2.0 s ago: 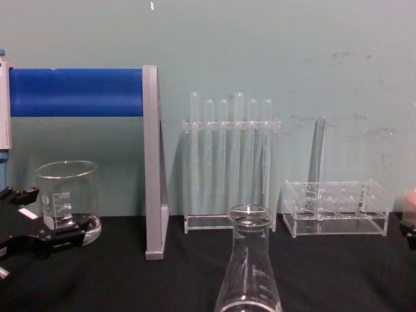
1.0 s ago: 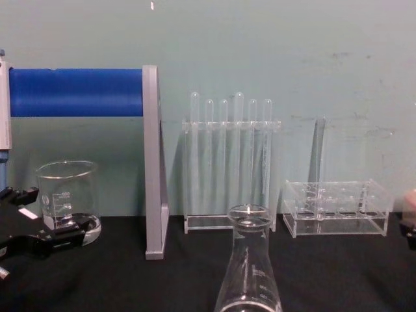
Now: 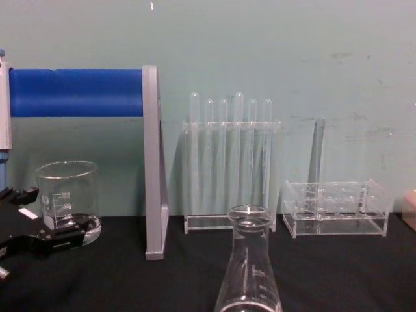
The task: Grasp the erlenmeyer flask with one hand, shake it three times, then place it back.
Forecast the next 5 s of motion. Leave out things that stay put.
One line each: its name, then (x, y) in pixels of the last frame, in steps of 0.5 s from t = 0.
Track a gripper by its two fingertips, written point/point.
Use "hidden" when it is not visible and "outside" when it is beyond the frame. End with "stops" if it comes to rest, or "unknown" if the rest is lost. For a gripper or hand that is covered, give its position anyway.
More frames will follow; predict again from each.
robot's right gripper: outside outside (357, 264)/(387, 228) (299, 277)/(330, 238) (257, 256)/(289, 225) (229, 253)/(259, 223) (224, 254)/(256, 223) (221, 255)/(254, 222) (222, 255)/(255, 223) (225, 251)/(250, 225) (231, 245)/(246, 230)

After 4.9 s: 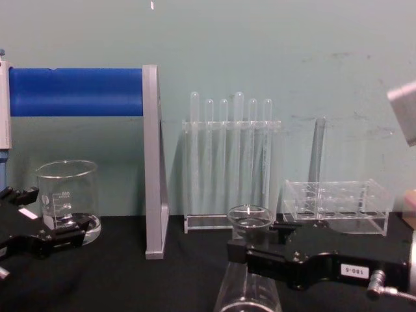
glass erlenmeyer flask: (249, 280) (249, 280) (269, 246) (312, 219) (356, 192) (254, 207) (250, 203) (363, 185) (401, 180) (321, 185) (248, 195)
robot's right gripper: (231, 245)/(246, 230) (231, 245)/(245, 230) (256, 202)/(274, 193) (335, 144)/(359, 142) (346, 147)/(371, 144) (237, 160)/(260, 152) (236, 157)/(260, 150) (356, 139)/(382, 136) (403, 138)/outside (309, 140)/(332, 134) (222, 152)/(245, 144)

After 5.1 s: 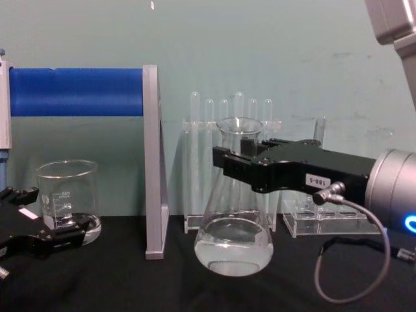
glass erlenmeyer flask: (235, 198) (318, 185) (350, 184) (369, 187) (354, 184) (340, 182) (326, 183) (311, 192) (296, 200) (286, 208) (282, 225)
robot's right gripper: (220, 152)/(243, 143) (299, 140)/(322, 135) (400, 142)/outside (358, 145)/(382, 140) (250, 152)/(273, 144) (263, 145)/(285, 138) (361, 138)/(385, 133) (371, 143)/(396, 138) (288, 155)/(311, 148) (271, 162)/(293, 154) (263, 180)/(283, 170)

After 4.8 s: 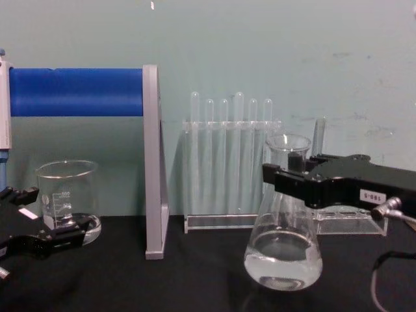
glass erlenmeyer flask: (285, 213) (278, 242) (279, 261) (278, 269) (277, 273) (276, 276) stops
robot's right gripper: (269, 169)/(290, 160) (260, 201)/(277, 189) (261, 222)/(277, 208) (261, 231)/(276, 217) (259, 236)/(275, 222) (258, 238)/(273, 225) (256, 241)/(271, 228) (256, 243)/(271, 229) (255, 247)/(273, 231) (248, 254)/(281, 224) (248, 253)/(281, 223)

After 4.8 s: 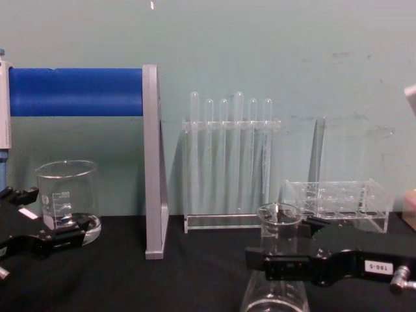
robot's right gripper: (248, 253)/(281, 223) (258, 255)/(291, 224) (315, 269)/(348, 232) (383, 235)/outside (368, 218)/(414, 205) (359, 225)/(403, 213) stops

